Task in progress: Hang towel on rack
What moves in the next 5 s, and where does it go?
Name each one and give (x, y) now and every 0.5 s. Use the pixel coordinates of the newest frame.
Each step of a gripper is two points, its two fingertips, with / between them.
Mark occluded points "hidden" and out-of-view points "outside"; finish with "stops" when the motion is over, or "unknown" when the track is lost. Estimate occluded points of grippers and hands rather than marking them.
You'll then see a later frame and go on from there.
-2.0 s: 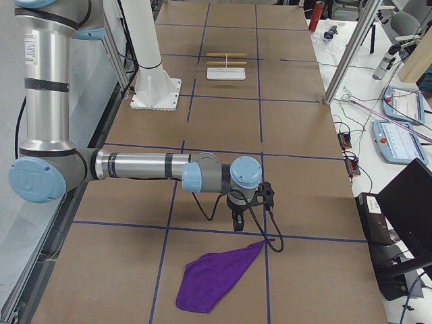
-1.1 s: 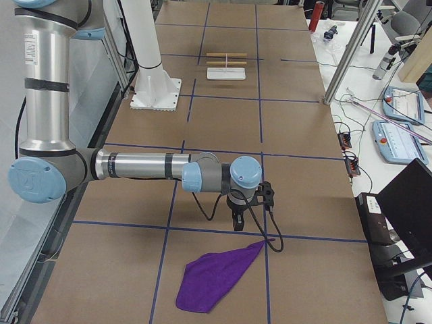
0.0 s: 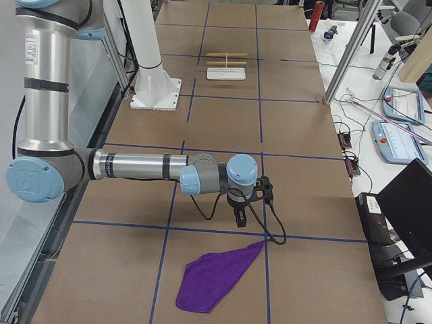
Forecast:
purple towel: (215, 275) (215, 275) (215, 275) (215, 275) (215, 275) (215, 275) (220, 258) (224, 241) (238, 169) (239, 131) (239, 97)
robot's left gripper: outside outside outside outside outside outside outside outside outside/(252, 0) (257, 11)/(259, 12) (250, 31)/(256, 32)
robot's right gripper: (234, 199)/(239, 222) (220, 217)/(224, 239) (208, 242)/(213, 264) (198, 251)/(202, 270) (195, 256)/(198, 270) (195, 262)/(195, 267) (202, 252)/(202, 253) (218, 206)/(218, 207) (237, 145)/(237, 145) (248, 84)/(248, 84) (240, 54)/(240, 55)

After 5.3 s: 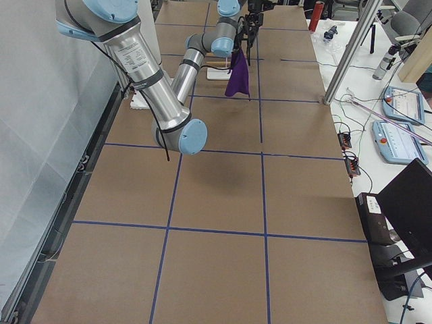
purple towel: (238, 76) (239, 72) (239, 68) (239, 67) (238, 67) (237, 69) (234, 70) (230, 71) (229, 69) (230, 62) (230, 59)
robot's left gripper: (244, 38)/(253, 38) (240, 42)/(250, 42) (237, 45)/(246, 44) (237, 46)/(245, 45) (240, 47)/(240, 47) (240, 47)/(240, 47) (239, 47)/(239, 47) (233, 44)/(233, 44) (230, 39)/(230, 39) (231, 32)/(231, 32) (232, 29)/(232, 29)
robot's right gripper: (238, 47)/(238, 47) (238, 41)/(238, 42) (238, 40)/(238, 40) (237, 39)/(237, 39) (237, 39)/(237, 39) (238, 40)/(237, 41) (235, 45)/(230, 59) (236, 63)/(230, 80) (237, 70)/(231, 86) stops

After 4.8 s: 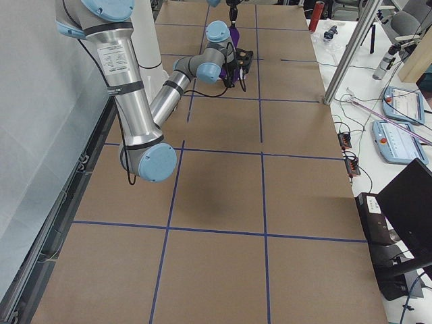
purple towel: (230, 57) (229, 61) (229, 64) stops
robot's left gripper: (232, 29)/(232, 29) (232, 30)/(232, 30) (232, 30)/(234, 30) (240, 24)/(239, 25) (247, 11)/(243, 15) outside outside stops
robot's right gripper: (238, 70)/(233, 87) (238, 69)/(232, 86) (239, 70)/(233, 87) (242, 97)/(239, 114) (248, 159)/(252, 179) (236, 214)/(243, 237) (232, 220)/(238, 244) (234, 217)/(240, 242) (235, 213)/(242, 237) (234, 208)/(240, 233) (235, 206)/(241, 230)

